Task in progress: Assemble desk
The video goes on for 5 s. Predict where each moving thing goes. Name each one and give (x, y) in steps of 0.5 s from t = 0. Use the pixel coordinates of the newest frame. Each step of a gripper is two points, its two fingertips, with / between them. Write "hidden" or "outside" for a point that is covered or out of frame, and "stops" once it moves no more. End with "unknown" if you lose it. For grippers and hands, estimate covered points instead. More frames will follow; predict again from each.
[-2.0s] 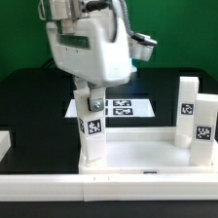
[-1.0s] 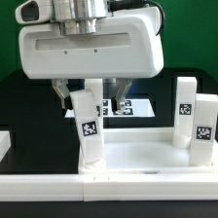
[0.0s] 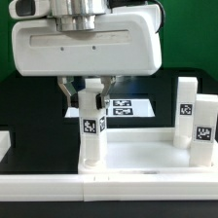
white desk leg: (93, 127) (95, 128) (89, 130) (88, 130) (91, 130) (94, 130) (92, 131) stops
gripper: (79, 107)/(98, 107) (85, 106)/(89, 110) (80, 105)/(96, 113) (71, 108)/(109, 111) (69, 109)/(115, 109) (82, 109)/(97, 111) (83, 108)/(82, 113) (86, 106)/(97, 114) (78, 109)/(113, 113) (73, 110)/(110, 110) (82, 109)/(97, 112)

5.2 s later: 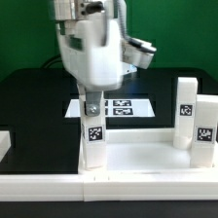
gripper: (87, 109)/(93, 113) (89, 108)/(90, 114) (83, 108)/(114, 115) (77, 111)/(119, 113) (91, 111)/(106, 114) (105, 113)/(105, 118) (94, 110)/(111, 114) (80, 110)/(119, 114) (74, 110)/(113, 111) (85, 110)/(103, 112) (91, 109)/(95, 114)

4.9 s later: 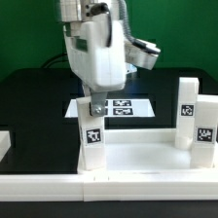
white desk leg: (91, 134) (91, 134) (91, 134) (91, 135) (91, 135) (91, 135) (91, 135) (94, 135) (96, 135) (94, 135) (92, 135)
gripper: (93, 110)/(98, 114) (96, 108)/(92, 114) (100, 109)/(92, 117) (106, 112)/(109, 122) (106, 112)/(109, 122) (95, 108)/(112, 116) (83, 108)/(117, 112) (77, 106)/(110, 109) (83, 106)/(96, 109) (85, 105)/(87, 109) (88, 103)/(76, 108)

